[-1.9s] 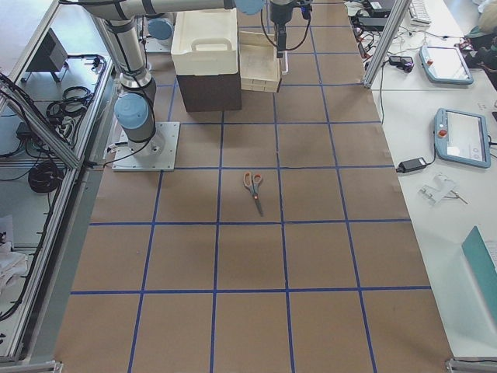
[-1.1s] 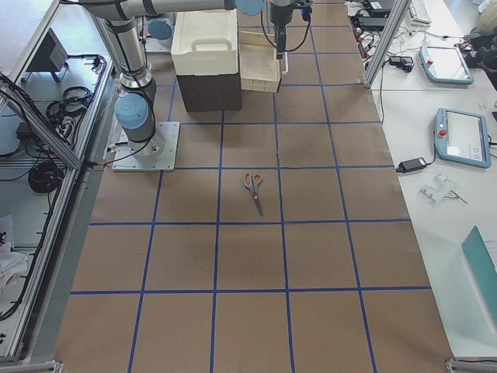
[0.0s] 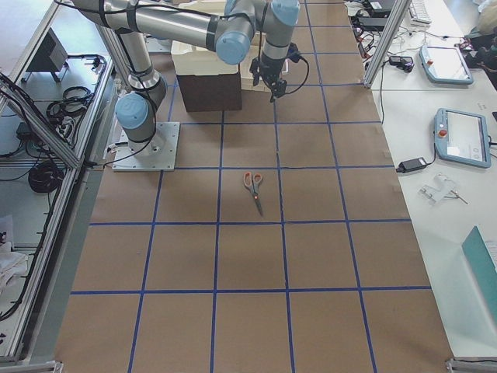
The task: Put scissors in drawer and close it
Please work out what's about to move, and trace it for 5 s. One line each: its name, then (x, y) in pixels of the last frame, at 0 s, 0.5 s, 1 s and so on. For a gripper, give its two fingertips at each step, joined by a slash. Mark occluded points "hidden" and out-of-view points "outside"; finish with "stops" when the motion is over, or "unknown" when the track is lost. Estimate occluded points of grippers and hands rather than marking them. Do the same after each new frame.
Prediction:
robot's right gripper: (256, 86)/(271, 101) (246, 135)/(267, 146) (239, 173)/(262, 175) (245, 190)/(267, 187) (243, 192)/(265, 188) (241, 192)/(261, 188) (244, 192)/(259, 190) (249, 194)/(255, 193) (249, 194)/(254, 193) (242, 193)/(260, 191) (241, 193)/(260, 191)

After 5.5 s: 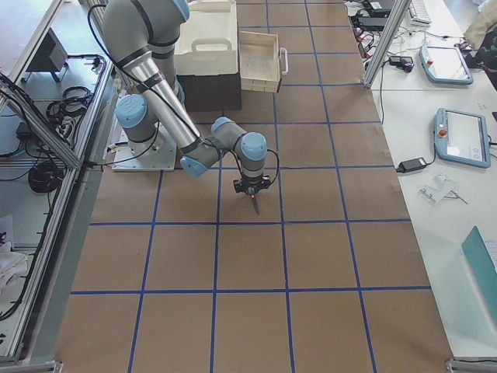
orange and grey scissors: (252, 190) (253, 189) (263, 162) (275, 131) (286, 101) (279, 64) (269, 49) (264, 50) (262, 52) stops
robot's right gripper: (247, 193)/(255, 192) (248, 193)/(257, 192) (257, 187)/(266, 186) (278, 160)/(288, 158) (283, 109)/(293, 107) (274, 68)/(283, 67) (263, 51)/(271, 51) (259, 54)/(266, 54) (257, 57)/(265, 58) stops

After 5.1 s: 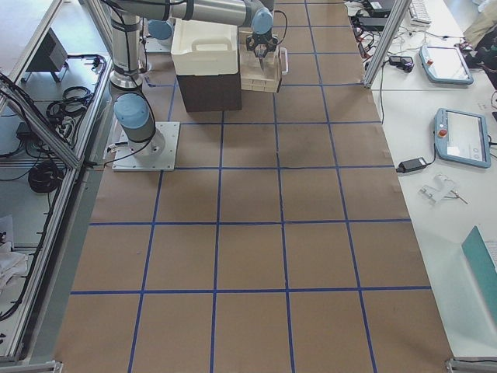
robot's left gripper: outside outside outside outside outside outside outside/(274, 4) (283, 14)/(285, 26) (290, 36)/(292, 48) (291, 51)/(293, 63) (285, 55)/(287, 68)
robot's right gripper: (256, 57)/(264, 58) (254, 56)/(265, 57) (251, 54)/(269, 55) (257, 48)/(276, 49) (269, 41)/(290, 43) (269, 43)/(290, 49) (269, 44)/(284, 57) (270, 43)/(278, 58) stops

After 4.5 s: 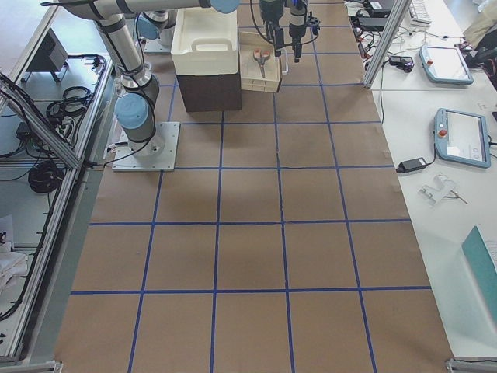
orange and grey scissors: (262, 61) (262, 61) (262, 61) (260, 60) (256, 59) (252, 58) (248, 58) (245, 58) (242, 58) hidden hidden
wooden drawer with white handle: (261, 61) (261, 61) (261, 61) (259, 61) (256, 60) (252, 60) (247, 60) (243, 60) (240, 60) (237, 60) (234, 60)
robot's left gripper: (291, 51)/(293, 63) (285, 55)/(287, 68) (282, 53)/(284, 66) (280, 51)/(282, 64) (277, 49)/(279, 62) (273, 46)/(275, 59) (269, 45)/(271, 58) (265, 45)/(267, 59) (261, 44)/(263, 58) (257, 46)/(259, 60) (254, 46)/(256, 61)
robot's right gripper: (271, 40)/(278, 55) (272, 40)/(278, 55) (273, 40)/(278, 55) (273, 39)/(279, 55) (273, 40)/(279, 55) (273, 40)/(276, 56) (269, 40)/(269, 56) stops

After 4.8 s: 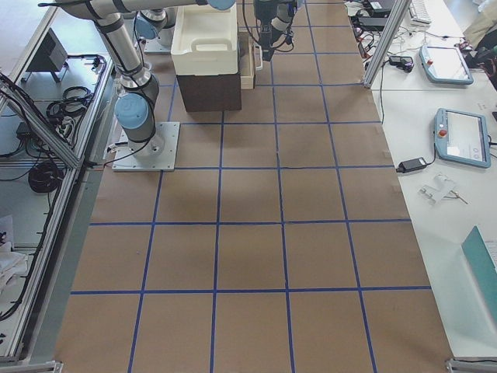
wooden drawer with white handle: (235, 60) (234, 60) (233, 60) (231, 60) (228, 60) (225, 60) stops
robot's left gripper: (255, 46)/(257, 61) (254, 45)/(257, 60) (255, 46)/(258, 61) (252, 46)/(256, 60) (249, 44)/(252, 59) (245, 44)/(248, 59) (244, 43)/(247, 59) (243, 43)/(245, 58) (263, 35)/(266, 48) (281, 13)/(283, 24) outside

